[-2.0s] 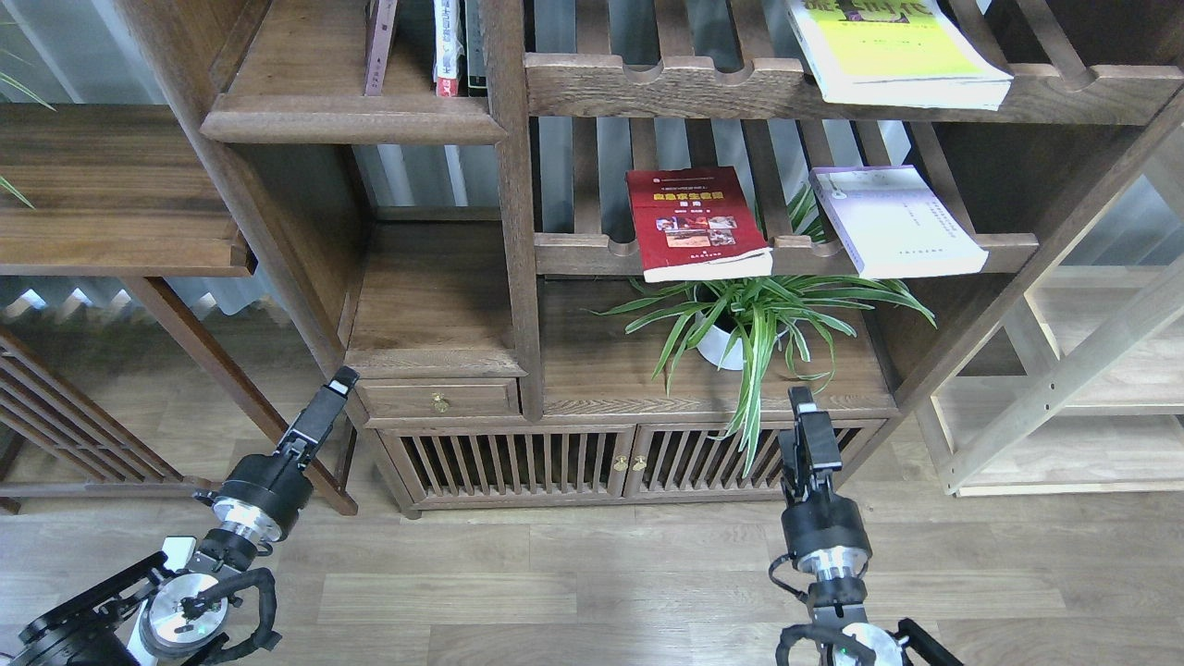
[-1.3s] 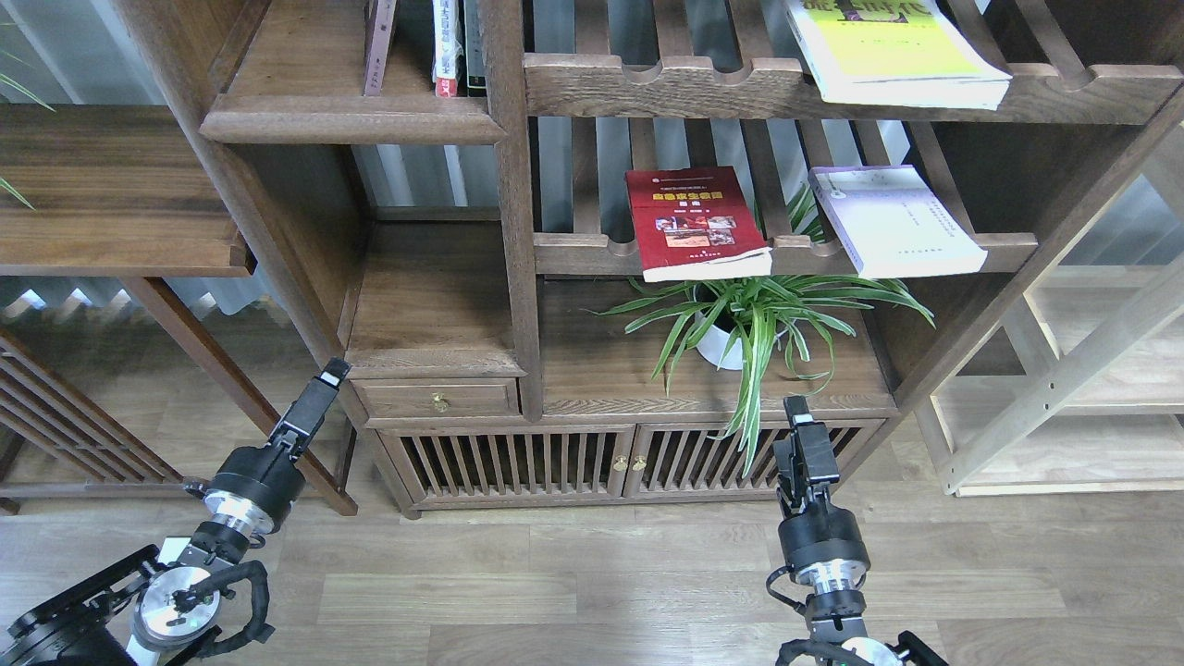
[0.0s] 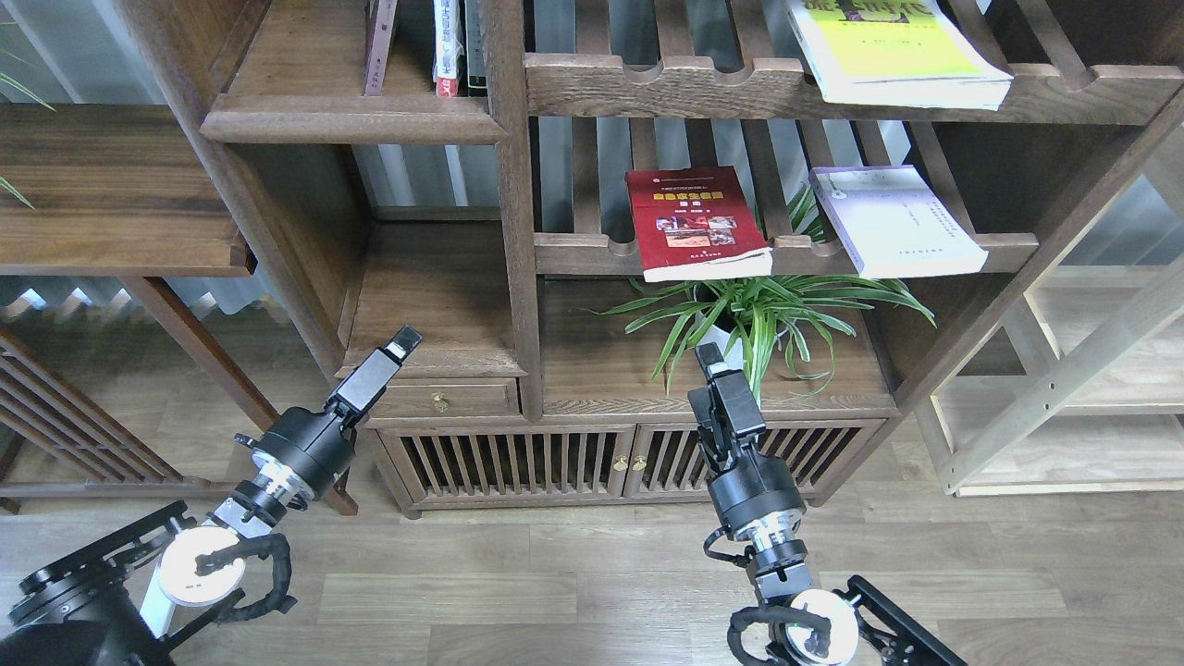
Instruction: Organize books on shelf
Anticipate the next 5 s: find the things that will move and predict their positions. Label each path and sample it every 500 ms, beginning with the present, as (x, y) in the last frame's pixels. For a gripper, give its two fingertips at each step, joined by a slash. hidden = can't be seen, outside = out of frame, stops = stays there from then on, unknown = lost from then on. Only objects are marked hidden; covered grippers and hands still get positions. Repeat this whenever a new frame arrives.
robot's left gripper: (381, 322)/(443, 378) (376, 321)/(438, 377) (370, 323)/(432, 378) (367, 325)/(429, 380) (371, 320)/(434, 375) (372, 315)/(435, 371) (365, 313)/(429, 370) (363, 310)/(427, 368) (350, 316)/(414, 374) (342, 331)/(406, 389) (314, 332)/(381, 388)
robot's right gripper: (739, 362)/(663, 384) (739, 362)/(662, 384) (744, 359)/(666, 380) (772, 352)/(694, 368) (851, 325)/(773, 332) (922, 304)/(841, 309) (925, 309)/(847, 314) (949, 290)/(870, 295) (969, 283)/(889, 287) (959, 274)/(880, 280) (971, 264)/(892, 269)

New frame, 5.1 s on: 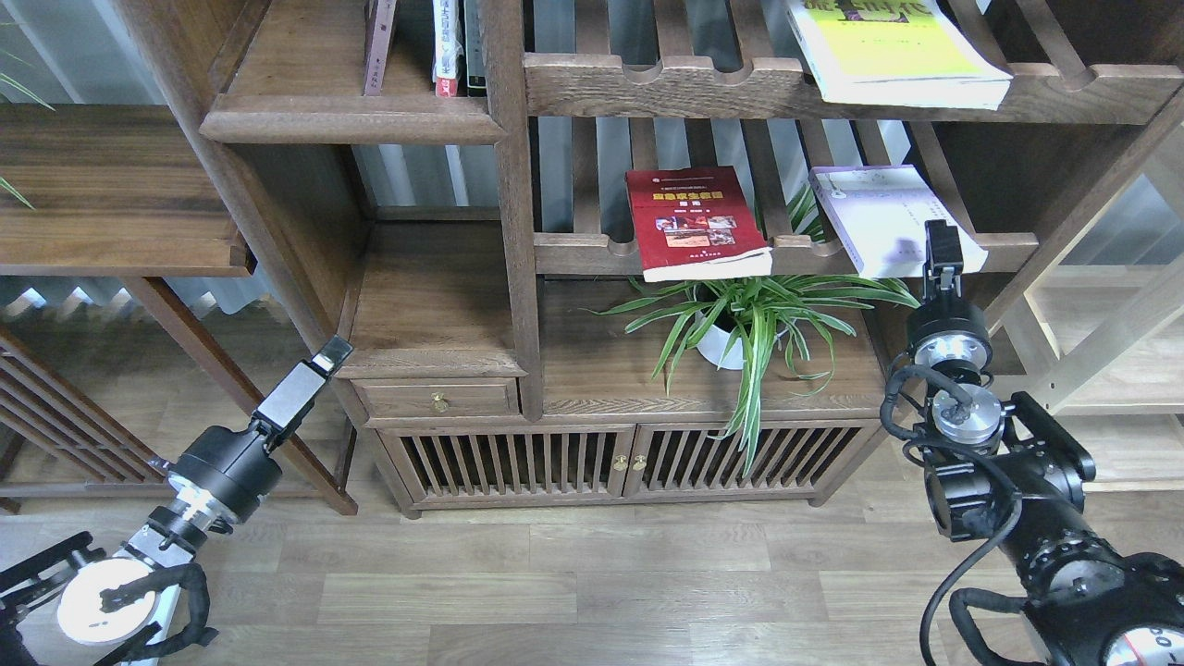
pale lavender book: (897, 220) (897, 220) (897, 220) (897, 220) (895, 220) (883, 220) (880, 233) (887, 255) (846, 351) (666, 649) (657, 658)
robot's left gripper: (311, 332)/(379, 389) (305, 333)/(373, 389) (298, 333)/(367, 388) (296, 337)/(366, 394) (295, 340)/(364, 396) (295, 341)/(365, 397) (303, 340)/(371, 397) (310, 348)/(377, 404) (333, 365)/(398, 421) (336, 364)/(400, 419) (311, 379)/(374, 432)
robot's right gripper: (973, 263)/(895, 268) (940, 263)/(875, 268) (936, 260)/(886, 263) (929, 266)/(897, 268) (921, 271)/(897, 272) (908, 260)/(888, 261) (902, 279)/(881, 279) (932, 325)/(916, 323) (949, 358)/(932, 356) (894, 431)/(862, 427) (817, 425)/(753, 428)

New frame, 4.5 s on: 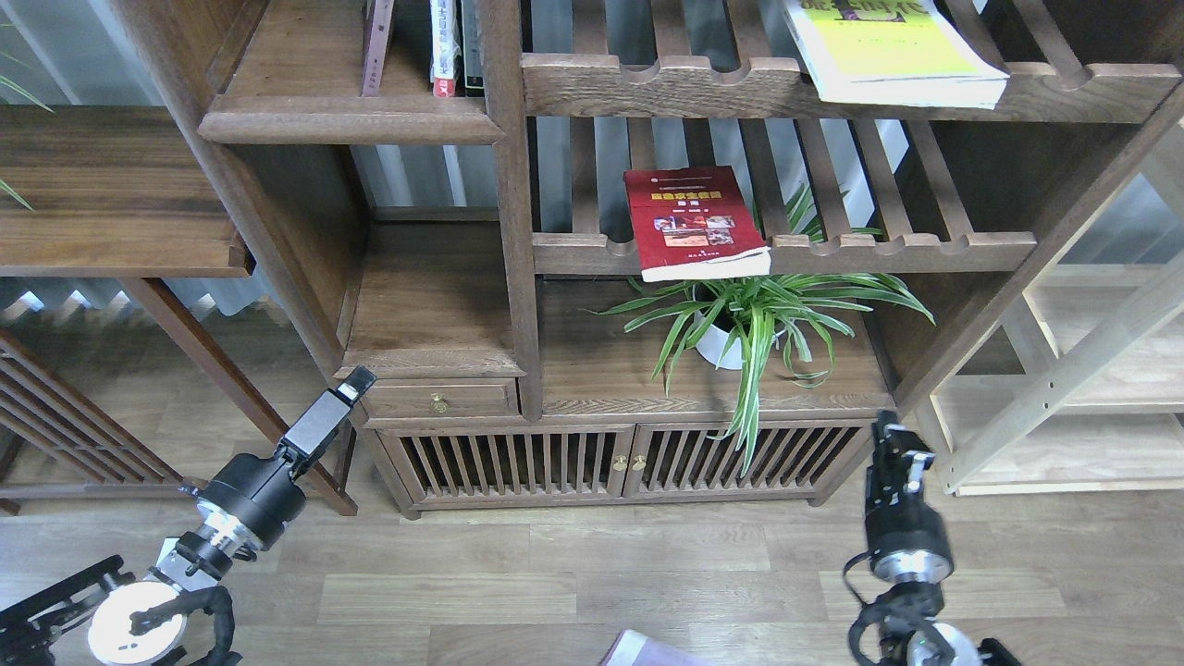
robot's left gripper: (338, 366)/(401, 421) (306, 380)/(369, 433) (285, 387)/(348, 437) (274, 383)/(340, 433) (252, 380)/(319, 430) (229, 379)/(298, 428) (229, 378)/(298, 427) (229, 378)/(298, 426) (222, 378)/(293, 425) (217, 378)/(288, 425) (203, 383)/(275, 430)
robot's right gripper: (891, 434)/(851, 429) (802, 426)/(739, 431) (728, 397)/(665, 419) (728, 320)/(666, 342) (749, 270)/(687, 292) (761, 259)/(699, 280) (764, 246)/(700, 265) (744, 259)/(681, 283) (742, 244)/(680, 269) (720, 246)/(688, 258) (720, 254)/(707, 259)

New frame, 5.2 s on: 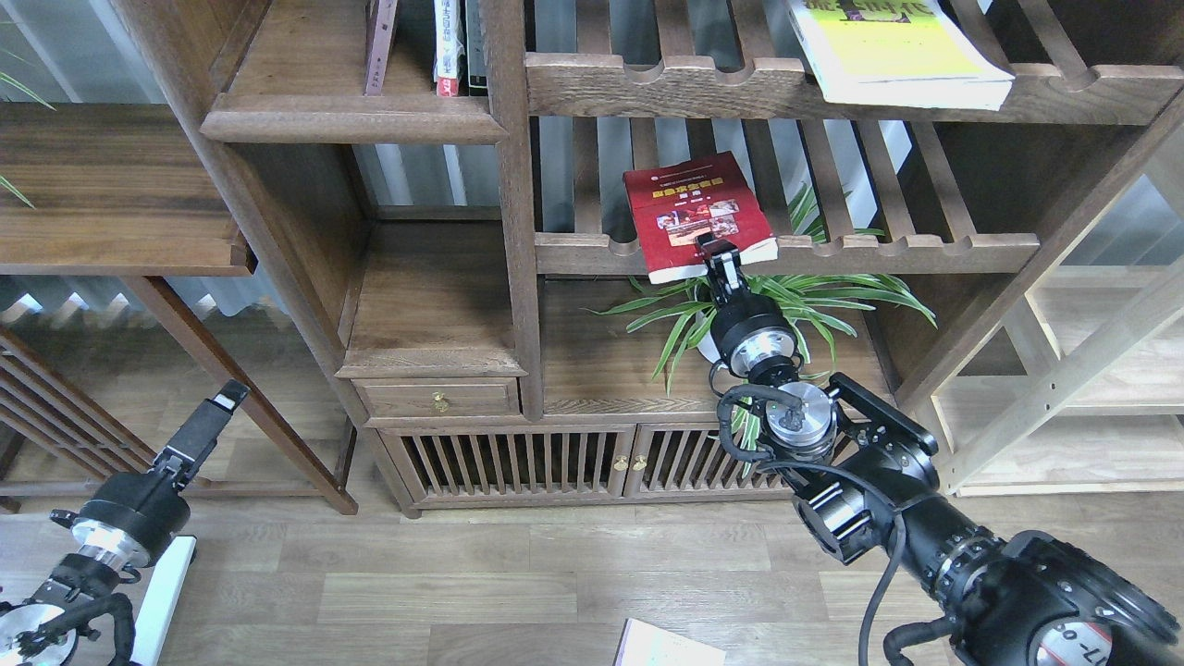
red book: (697, 216) (685, 229) (678, 257) (670, 287) (617, 361) (574, 407) (548, 424) (534, 433) stops
robot's left gripper: (202, 383)/(274, 430) (203, 380)/(275, 427) (208, 378)/(280, 424) (211, 380)/(282, 427) (240, 394)/(308, 441) (322, 406)/(384, 458) (416, 421)/(475, 478) (457, 449)/(513, 508) (467, 414)/(518, 465) (485, 424)/(515, 456) (502, 438)/(526, 464)
robot's right gripper: (716, 252)/(705, 256) (701, 260)/(692, 263) (690, 295)/(687, 296) (684, 330)/(681, 331) (638, 417)/(635, 418) (596, 445)/(594, 447) (580, 460)/(577, 462) (565, 467)/(562, 469) stops

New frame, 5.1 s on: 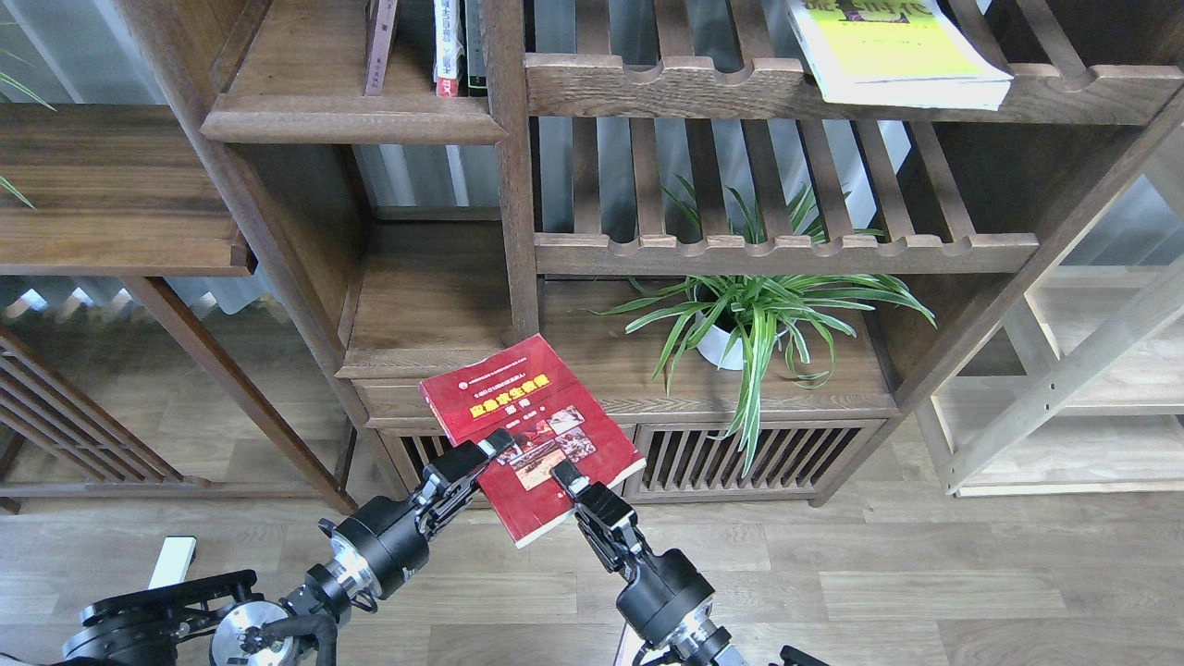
red book: (531, 438) (533, 441) (533, 442) (529, 438) (500, 433) (446, 428) (374, 433) (318, 436) (312, 444) (298, 444) (306, 371)
robot's left gripper: (502, 438)/(525, 463) (503, 439)/(520, 457) (502, 444)/(509, 451) (505, 442)/(510, 449) (481, 438)/(483, 441) (431, 446)/(434, 449) (351, 451)/(354, 454) (291, 455)/(294, 459) (314, 464)/(317, 467) (283, 452)/(285, 455) (305, 399)/(307, 402)
robot's right gripper: (562, 468)/(559, 471) (562, 468)/(559, 471) (562, 468)/(559, 470) (584, 455)/(562, 471) (721, 424)/(676, 442) (734, 423)/(688, 439) (742, 432)/(696, 447) (748, 441)/(701, 457) (748, 446)/(702, 462) stops

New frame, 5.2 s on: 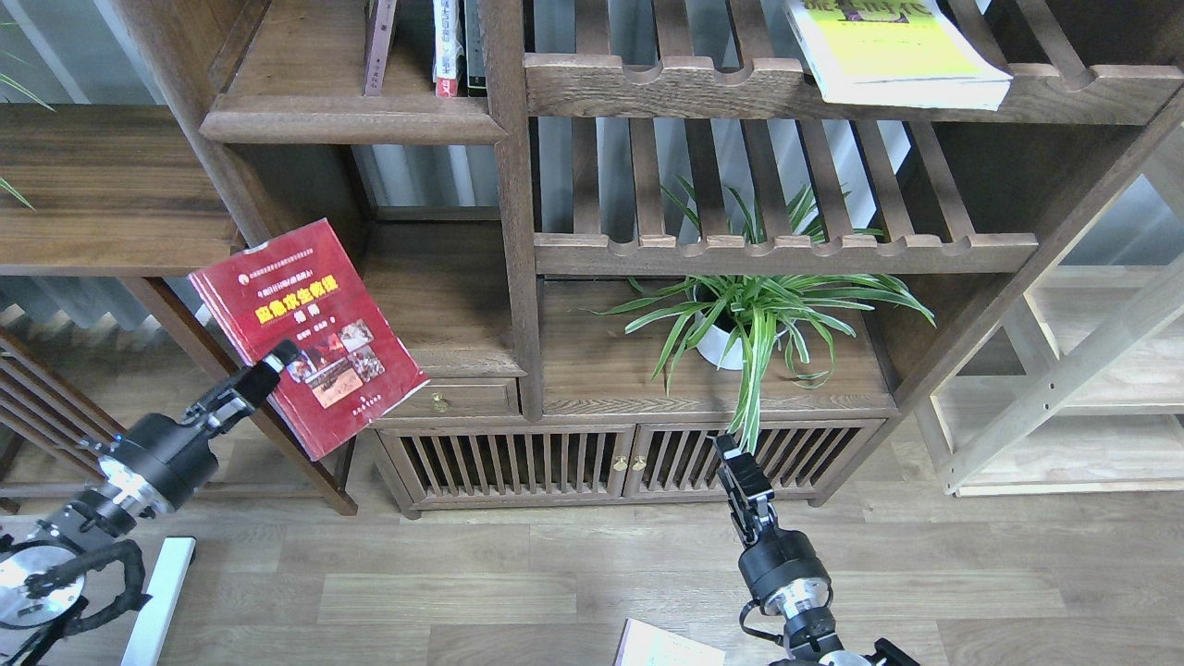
red book: (309, 339) (250, 288) (180, 228) (175, 181) (185, 137) (192, 100) (207, 41) (231, 0) (247, 0) (269, 0) (278, 0)
robot's left gripper: (297, 346)/(300, 350) (243, 305)/(247, 309) (173, 245)/(177, 249) (158, 200)/(164, 206) (177, 142)/(180, 146) (175, 111)/(178, 114) (185, 32)/(189, 37) outside outside outside outside
robot's right gripper: (750, 450)/(704, 466) (753, 453)/(707, 469) (752, 453)/(706, 470) (749, 453)/(703, 470) (746, 451)/(700, 468) (744, 449)/(698, 466) (734, 442)/(688, 460) (731, 434)/(684, 452) stops

